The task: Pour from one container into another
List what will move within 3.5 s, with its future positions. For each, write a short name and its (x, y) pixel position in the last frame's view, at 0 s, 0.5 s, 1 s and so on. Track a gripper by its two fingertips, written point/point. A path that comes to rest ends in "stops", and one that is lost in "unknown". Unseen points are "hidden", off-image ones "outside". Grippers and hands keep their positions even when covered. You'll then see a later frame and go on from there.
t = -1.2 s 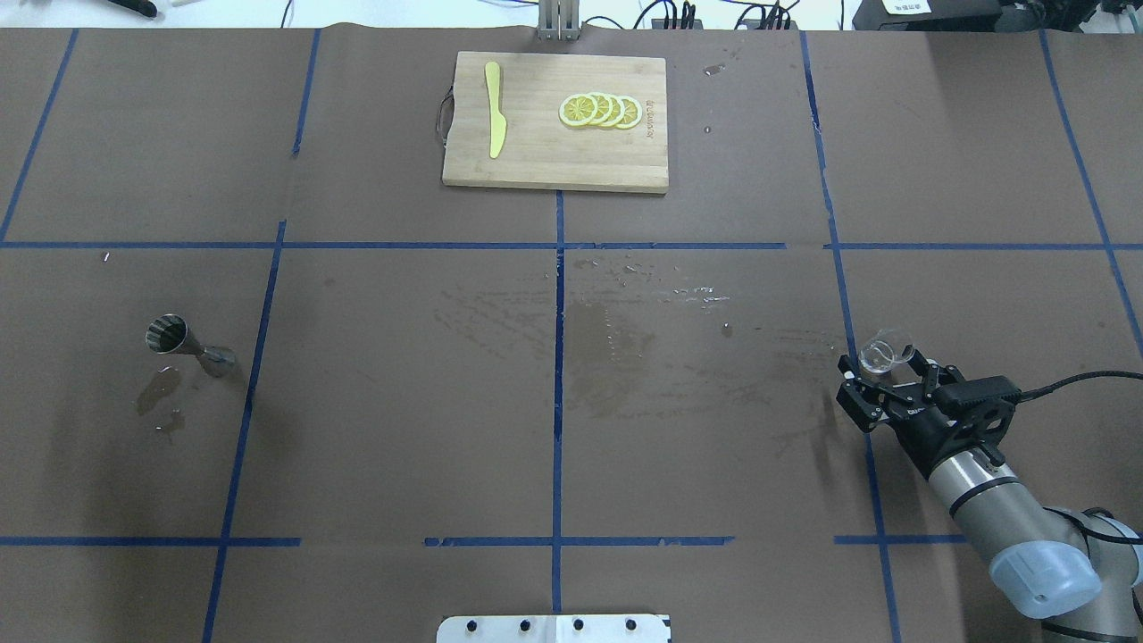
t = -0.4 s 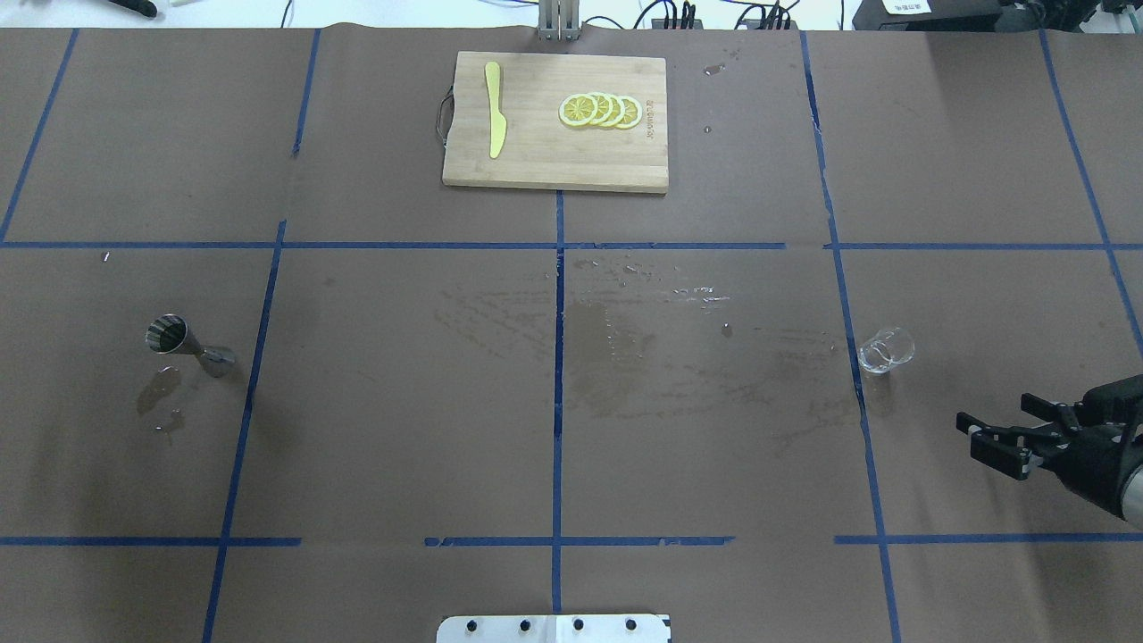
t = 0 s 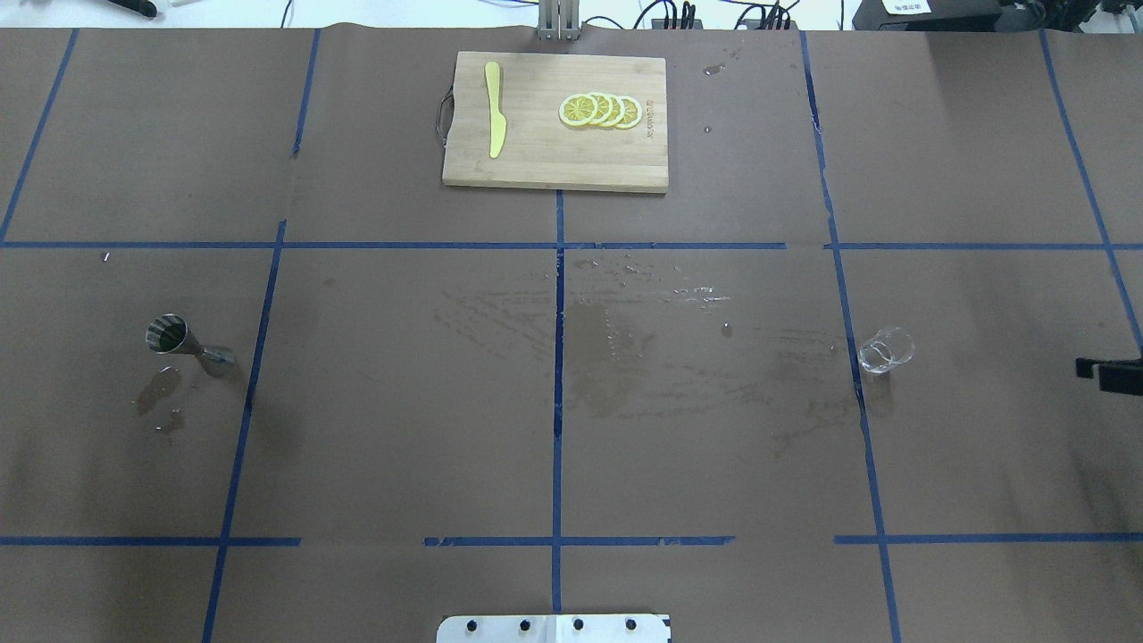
robot's right gripper: (1081, 368)/outside outside outside outside outside outside outside outside

